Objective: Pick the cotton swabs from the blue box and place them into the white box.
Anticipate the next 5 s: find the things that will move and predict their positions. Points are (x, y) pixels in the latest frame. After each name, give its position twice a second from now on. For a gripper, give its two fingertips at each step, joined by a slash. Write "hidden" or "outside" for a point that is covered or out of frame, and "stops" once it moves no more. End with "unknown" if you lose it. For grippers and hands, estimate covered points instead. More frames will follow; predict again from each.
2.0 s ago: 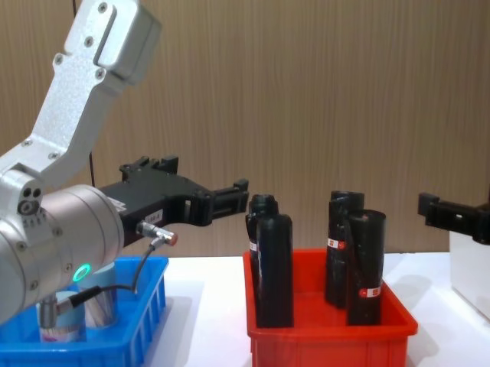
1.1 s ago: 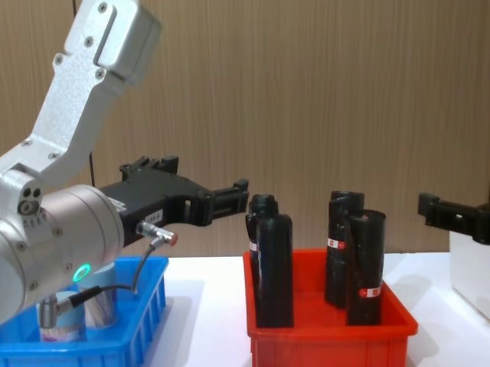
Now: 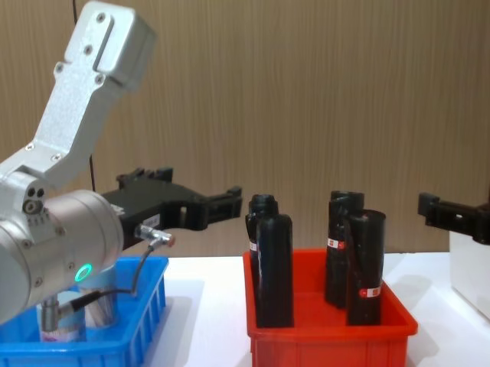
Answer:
cotton swab jar with blue lid: (62, 323) (62, 323) (62, 323) (62, 323) (62, 323) (62, 323) (62, 323) (65, 322) (72, 310) (102, 269) (153, 223)
left gripper: (168, 177)/(237, 201) (114, 209)/(181, 225) (86, 232)/(152, 244) (57, 254)/(123, 263) (29, 277)/(93, 282) (35, 294)/(98, 300) (37, 305)/(101, 312) (42, 307)/(97, 314) (52, 290)/(99, 297) (82, 244)/(128, 251) (135, 194)/(177, 202)

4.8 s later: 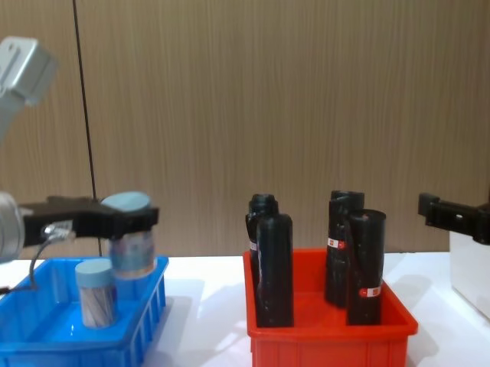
cotton swab jar with blue lid: (130, 236) (188, 203) (244, 192) (276, 186) (289, 185) stops
left gripper: (109, 209)/(155, 216) (173, 172)/(211, 180) (243, 160)/(269, 166) (282, 154)/(301, 158) (296, 151)/(315, 156) (300, 151)/(318, 155) stops
right gripper: (423, 205)/(488, 193) (423, 205)/(488, 193) (423, 205)/(488, 193) (418, 209)/(486, 196) (403, 221)/(472, 206) (362, 249)/(426, 231) (333, 239)/(390, 225) (304, 228)/(353, 219) (281, 217)/(324, 212) (267, 211)/(309, 207) (256, 215)/(295, 209)

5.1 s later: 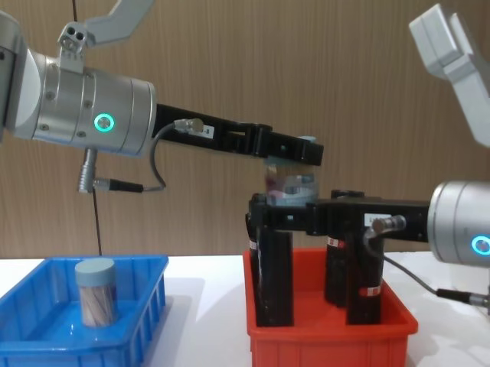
cotton swab jar with blue lid: (292, 183) (290, 183) (288, 183) (297, 183) (305, 183) (369, 183) (446, 183) hidden hidden hidden hidden
right gripper: (254, 216)/(292, 209) (254, 213)/(285, 207) (260, 208)/(280, 203) (269, 208)/(289, 202) (277, 207)/(298, 202) (340, 205)/(364, 200) (418, 202)/(445, 199) outside outside outside outside

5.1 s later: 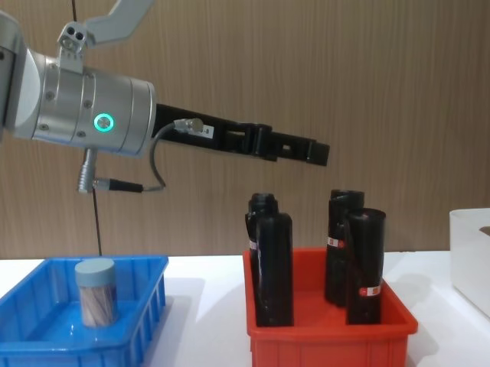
left gripper: (292, 149)/(325, 154) (289, 152)/(323, 158) (270, 161)/(312, 172) (236, 171)/(292, 190) (211, 169)/(273, 192) (186, 167)/(254, 194) (175, 166)/(244, 195) stops
right gripper: outside outside outside (474, 210)/(488, 200) (453, 208)/(488, 197) (432, 206)/(488, 195) (423, 205)/(488, 193) (423, 206)/(488, 195) (416, 215)/(482, 202) (400, 225)/(461, 212) (379, 228)/(436, 217)

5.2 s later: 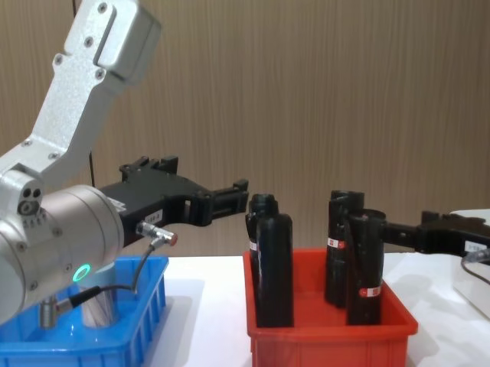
black roll of trash bags: (365, 268) (365, 268) (365, 268) (364, 268) (363, 269) (361, 267) (361, 247) (372, 185) (416, 124) hidden hidden
right gripper: (371, 229)/(426, 219) (360, 228)/(413, 220) (355, 226)/(405, 219) (346, 228)/(391, 221) (338, 232)/(375, 224) (335, 233)/(362, 224) (337, 209)/(364, 200) (347, 146)/(376, 138) (392, 82)/(422, 74) outside outside

